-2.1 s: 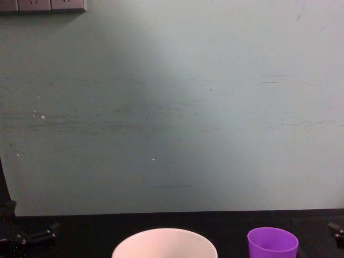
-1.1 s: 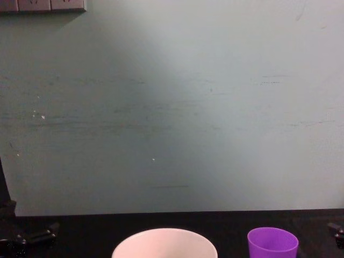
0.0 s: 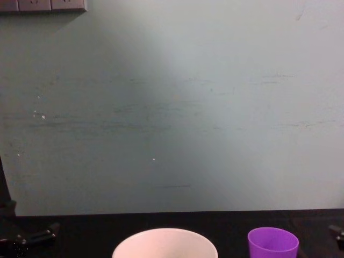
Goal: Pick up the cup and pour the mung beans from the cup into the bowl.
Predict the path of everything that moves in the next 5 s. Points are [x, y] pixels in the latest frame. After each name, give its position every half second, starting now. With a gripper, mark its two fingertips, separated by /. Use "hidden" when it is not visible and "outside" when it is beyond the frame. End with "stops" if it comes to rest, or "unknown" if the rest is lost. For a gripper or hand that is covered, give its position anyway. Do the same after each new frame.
purple plastic cup: [272, 255] [272, 255] [272, 255] [272, 255] [272, 255] [270, 251] [268, 231] [267, 195] stops
robot's right gripper: [333, 232]/outside outside outside/[313, 253] outside/[285, 246] outside/[281, 242] outside/[273, 244] [247, 227]/[272, 213] [243, 190]/[268, 179] stops

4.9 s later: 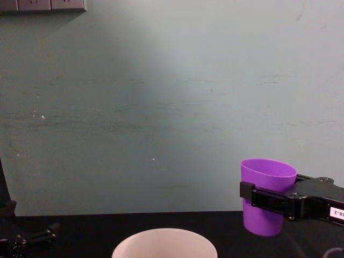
purple plastic cup: [267, 196] [267, 196] [267, 196] [267, 196] [267, 196] [267, 196] [267, 196] [267, 196] [253, 196] [238, 195] [223, 195]
robot's right gripper: [243, 190]/[268, 179] [243, 190]/[268, 179] [243, 190]/[268, 179] [243, 190]/[268, 179] [243, 190]/[268, 179] [243, 190]/[268, 179] [243, 190]/[268, 179] [243, 190]/[268, 179] [237, 191]/[261, 174] [216, 208]/[233, 174] [206, 208]/[215, 171]

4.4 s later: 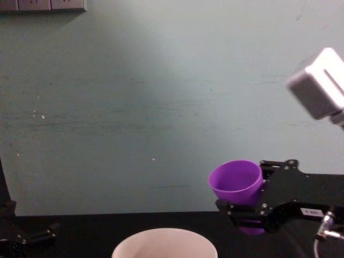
purple plastic cup: [241, 195] [226, 195] [211, 195] [196, 196] [191, 202] [188, 207] [188, 209] [189, 211] stops
robot's right gripper: [221, 206]/[240, 175] [207, 207]/[219, 170] [199, 210]/[202, 170] [191, 214]/[190, 173] [186, 221]/[181, 180] [187, 232]/[177, 191] [189, 230]/[177, 191] [189, 231]/[176, 192] stops

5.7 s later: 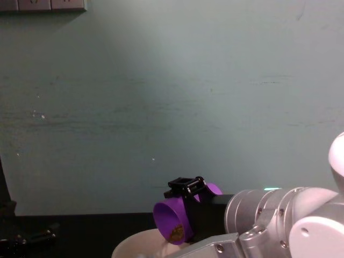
purple plastic cup: [186, 213] [185, 213] [185, 212] [182, 206] [181, 197] [200, 173] [232, 163] [250, 189] [250, 222] [256, 240] [256, 249]
robot's right gripper: [186, 232]/[171, 194] [186, 232]/[170, 195] [186, 231]/[169, 194] [186, 222]/[162, 190] [186, 211]/[157, 185] [193, 195]/[183, 156] [223, 171]/[242, 137] [231, 193]/[257, 176] [232, 220]/[253, 204] [235, 245]/[253, 229] [234, 252]/[258, 230]

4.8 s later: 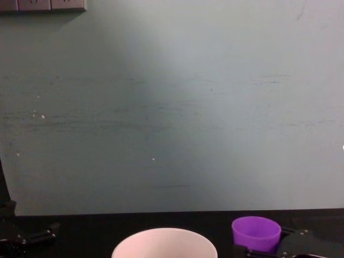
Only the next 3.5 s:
robot's right gripper: [235, 251]/[256, 233] [236, 224]/[263, 203] [238, 185]/[267, 166] [273, 186]/[308, 172] [298, 200]/[336, 188] [299, 227]/[336, 214] [295, 225]/[332, 208] [287, 220]/[325, 202]

